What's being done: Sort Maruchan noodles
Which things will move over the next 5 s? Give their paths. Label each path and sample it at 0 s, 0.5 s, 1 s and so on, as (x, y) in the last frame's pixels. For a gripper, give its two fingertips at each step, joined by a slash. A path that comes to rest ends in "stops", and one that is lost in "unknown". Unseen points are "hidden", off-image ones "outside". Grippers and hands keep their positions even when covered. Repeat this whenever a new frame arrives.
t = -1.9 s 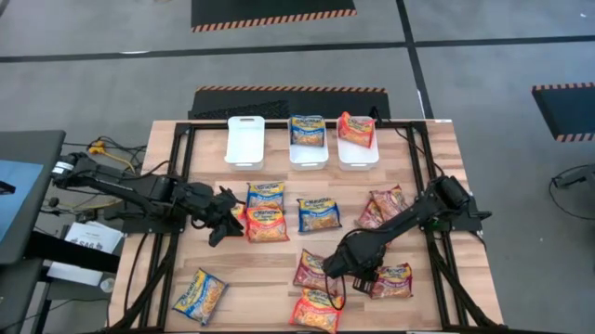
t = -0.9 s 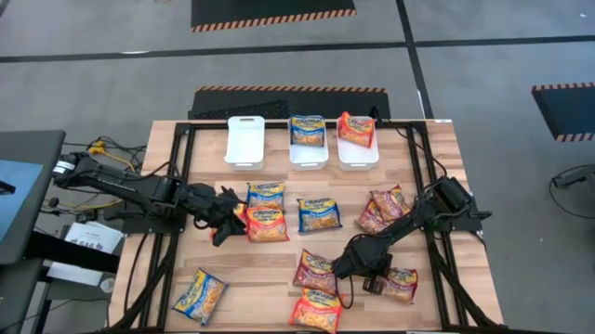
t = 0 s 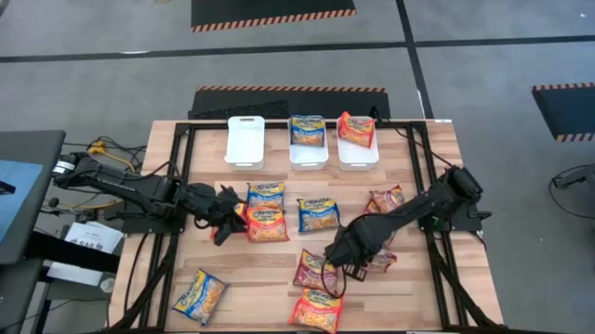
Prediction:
maroon noodle packet: (377, 259) (370, 249) (358, 238) (333, 223) (317, 209) (319, 196) (327, 199) (330, 196) (329, 194) (311, 170) (282, 130)
robot's left gripper: (247, 224)/(248, 229) (253, 213)/(253, 221) (261, 199)/(261, 210) (264, 200)/(263, 211) (285, 189)/(286, 199) (306, 191)/(306, 200) (316, 192)/(316, 202) (318, 191)/(317, 197) (316, 195)/(316, 196) (307, 175)/(307, 175) (277, 128)/(277, 128)
robot's right gripper: (367, 251)/(368, 251) (362, 242)/(362, 242) (353, 232)/(353, 232) (330, 218)/(330, 218) (320, 197)/(320, 197) (318, 191)/(318, 191) (314, 190)/(314, 190) (313, 189)/(313, 189) (311, 191)/(312, 187) (317, 173)/(320, 161) (334, 127)/(337, 115)

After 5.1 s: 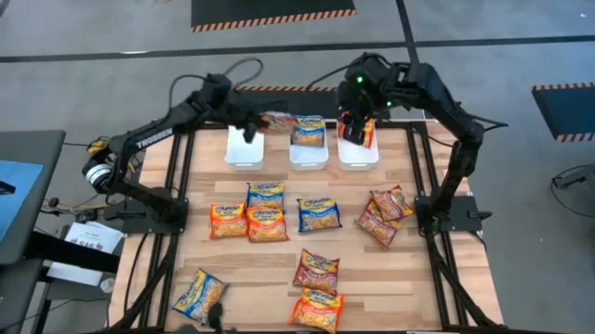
maroon noodle packet: (276, 122) (245, 106) (244, 121) (249, 122) (248, 125) (247, 125) (247, 127) (247, 127) (252, 130) (250, 133) (249, 134)
robot's left gripper: (268, 122)/(268, 122) (237, 106)/(237, 106) (238, 120)/(238, 120) (243, 121)/(243, 121) (241, 120)/(245, 120) (239, 115)/(243, 115) (223, 127)/(228, 128) (224, 125)/(229, 126) (236, 134)/(241, 135) (231, 128)/(235, 128) (228, 113)/(231, 114)
robot's right gripper: (338, 122)/(340, 110) (346, 110)/(350, 99) (342, 104)/(347, 93) stops

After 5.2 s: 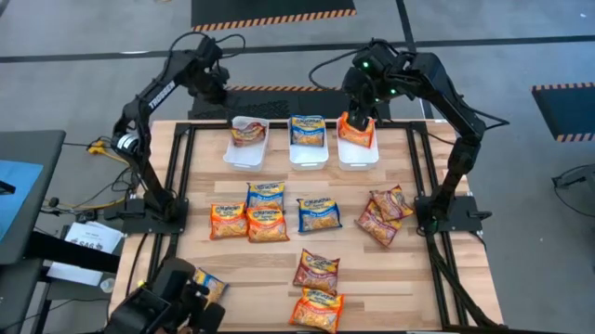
orange noodle packet: (267, 225) (267, 225) (267, 225) (267, 225) (267, 225) (268, 227) (271, 232) (271, 229) (269, 223) (267, 217) (270, 210)
robot's left gripper: (226, 107)/(229, 108) (227, 137)/(230, 139) (232, 164)/(234, 165) (231, 193)/(233, 195) (258, 199)/(260, 203) (264, 214)/(266, 218) (261, 226)/(264, 232) (265, 230)/(266, 231) (269, 228)/(269, 228) (267, 220)/(267, 220) (271, 214)/(271, 214)
robot's right gripper: (345, 110)/(350, 99) (342, 137)/(345, 127) (346, 178)/(348, 171) (328, 213)/(331, 204) (328, 236)/(332, 226) (326, 240)/(329, 230) (326, 239)/(329, 228) (325, 237)/(328, 227) (321, 226)/(324, 218) (313, 206)/(317, 199) (302, 197)/(305, 189)

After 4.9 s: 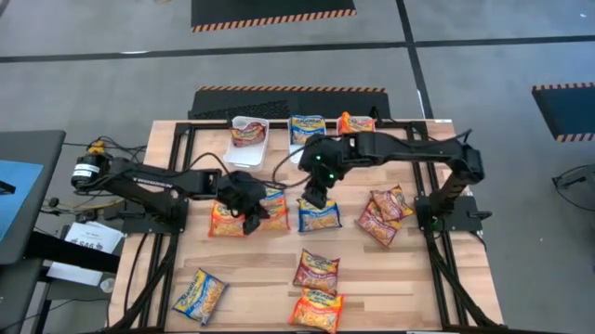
orange noodle packet: (269, 212) (275, 200) (281, 185) (284, 172) (285, 166) (284, 164) (284, 164) (298, 147) (335, 127) (352, 127) (354, 129)
robot's left gripper: (270, 216)/(270, 216) (276, 202)/(276, 202) (280, 184)/(280, 184) (283, 168)/(283, 168) (285, 163)/(285, 163) (285, 158)/(285, 158) (284, 150)/(285, 155) (282, 129)/(284, 136) (278, 119)/(281, 125) (275, 115)/(279, 121) (272, 115)/(275, 121)
robot's right gripper: (302, 198)/(305, 190) (300, 190)/(302, 180) (302, 171)/(303, 161) (300, 165)/(301, 156) (292, 163)/(293, 155) (290, 162)/(290, 161) (290, 159)/(290, 159) (308, 142)/(308, 142) (343, 121)/(344, 121) (364, 129)/(364, 128) (355, 134)/(355, 134)

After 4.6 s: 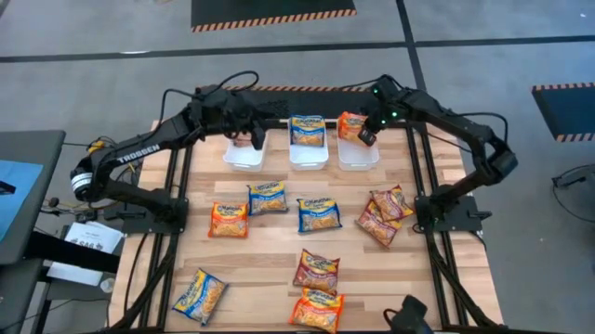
maroon noodle packet: (390, 203) (390, 203) (390, 203) (390, 203) (390, 203) (390, 203) (390, 203) hidden hidden (389, 200) (375, 192)
robot's left gripper: (275, 113)/(278, 120) (272, 115)/(275, 121) (272, 115)/(275, 121) (266, 113)/(269, 119) (247, 107)/(252, 114) (246, 125)/(249, 132) (244, 132)/(247, 139) stops
robot's right gripper: (361, 127)/(361, 127) (356, 137)/(357, 136) (358, 140)/(362, 135) (367, 141)/(373, 132) (376, 166)/(384, 158) (387, 200)/(398, 192) (403, 218)/(411, 207) (395, 218)/(402, 207) (391, 213)/(398, 206) (394, 213)/(395, 212) (380, 200)/(380, 200)

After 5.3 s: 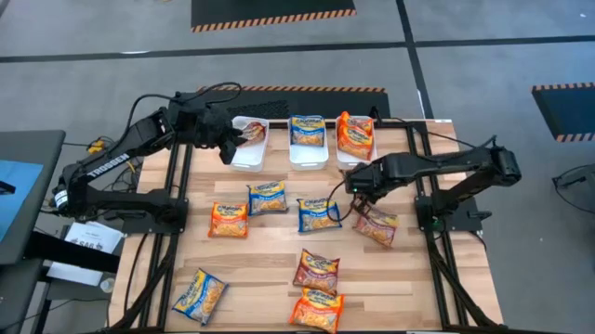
maroon noodle packet: (364, 186) (343, 168) (326, 158) (317, 157) (313, 154) (309, 151) (312, 150) (314, 144) (312, 135) (310, 132) (308, 130)
robot's left gripper: (242, 133)/(246, 139) (245, 142)/(248, 146) (262, 147)/(268, 145) (286, 140)/(290, 134) (291, 146)/(294, 138) (294, 143)/(297, 135) (294, 138)/(297, 131) (292, 140)/(295, 134) (293, 140)/(296, 133) (296, 135)/(298, 128) (298, 130)/(298, 126)
robot's right gripper: (369, 191)/(369, 191) (353, 178)/(353, 178) (341, 163)/(341, 163) (334, 157)/(334, 157) (330, 152)/(330, 152) (324, 147)/(324, 147) (326, 143)/(326, 143) (328, 136)/(328, 135) (325, 130)/(325, 130) (322, 128)/(322, 128) (319, 129)/(319, 129)

